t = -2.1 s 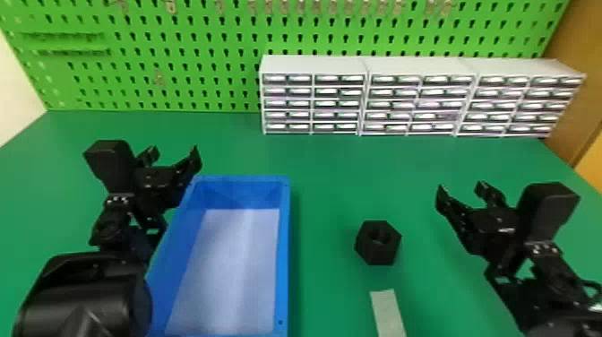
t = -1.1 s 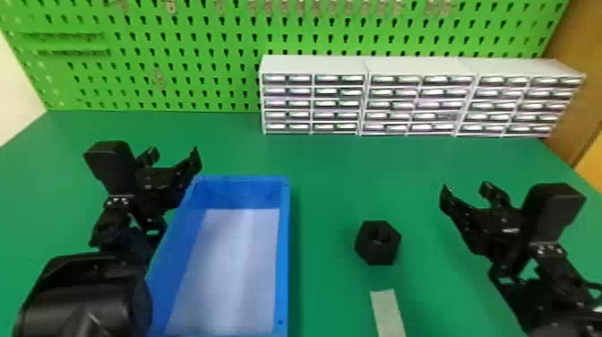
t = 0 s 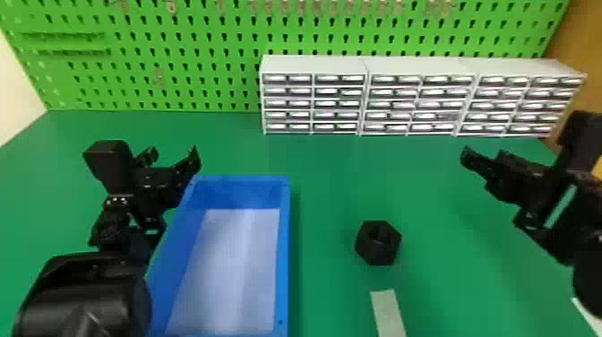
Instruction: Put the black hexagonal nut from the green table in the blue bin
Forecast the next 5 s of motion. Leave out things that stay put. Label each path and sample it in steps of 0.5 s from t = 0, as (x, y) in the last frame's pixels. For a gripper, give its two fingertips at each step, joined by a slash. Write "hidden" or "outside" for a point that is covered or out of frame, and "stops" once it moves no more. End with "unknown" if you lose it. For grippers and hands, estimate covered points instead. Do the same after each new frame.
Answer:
robot's right gripper: (465, 149)/(495, 153) (464, 156)/(493, 161) (448, 165)/(475, 170) (423, 181)/(448, 184) (404, 189)/(428, 191) (390, 201)/(415, 201) (378, 213)/(403, 212) (375, 220)/(400, 218) (376, 228)/(400, 227) (375, 230)/(399, 230) (375, 234)/(397, 234)

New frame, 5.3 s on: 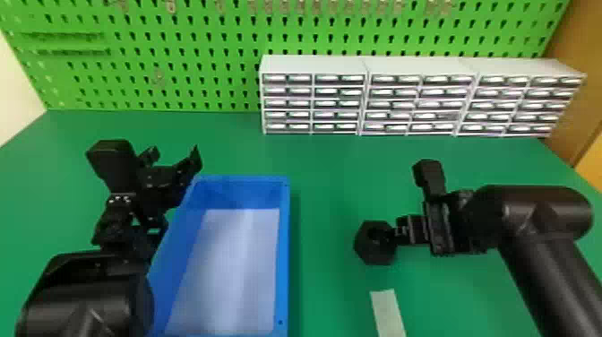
black hexagonal nut: (375, 242) (376, 232) (378, 222) (378, 208) (380, 169) (384, 135) (389, 115) (387, 117) (375, 132) (349, 146) (321, 145)
robot's right gripper: (380, 240)/(392, 240) (383, 243)/(392, 243) (383, 226)/(391, 226) (384, 209)/(392, 210) (382, 172)/(391, 172) (391, 132)/(400, 132) (395, 112)/(404, 112) (399, 104)/(410, 103) (385, 127)/(396, 125) (354, 140)/(364, 137) (326, 136)/(337, 132)

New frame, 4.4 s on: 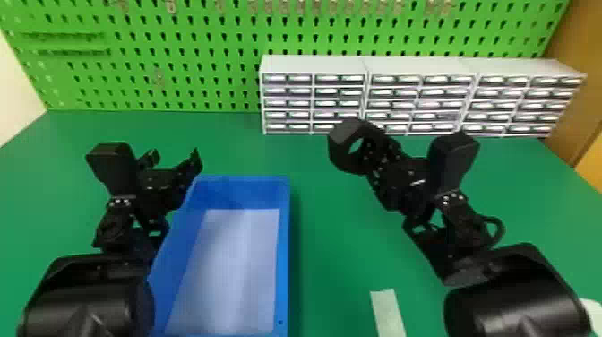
black hexagonal nut: (355, 146) (326, 145) (297, 149) (260, 167) (229, 189) (222, 197) (229, 206) (246, 235) stops
robot's right gripper: (363, 139)/(373, 136) (330, 136)/(340, 133) (306, 140)/(315, 136) (268, 158)/(278, 153) (233, 182)/(242, 177) (228, 187)/(237, 181) (226, 194)/(248, 180) (225, 203)/(263, 176) (242, 189)/(281, 165) (285, 163)/(325, 145) (340, 153)/(381, 140)

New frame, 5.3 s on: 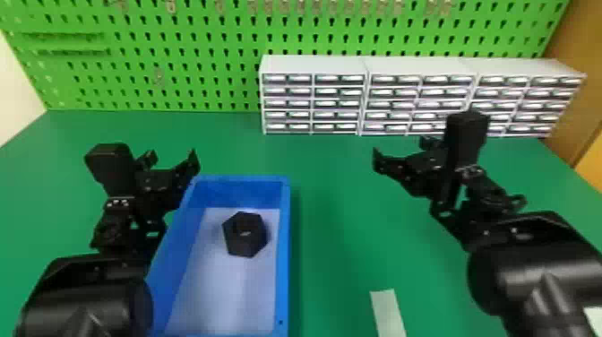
robot's right gripper: (374, 149)/(417, 139) (411, 150)/(461, 143) (435, 164)/(488, 160) (440, 177)/(496, 173) (442, 193)/(499, 189) (440, 192)/(497, 188) (439, 184)/(496, 179) stops

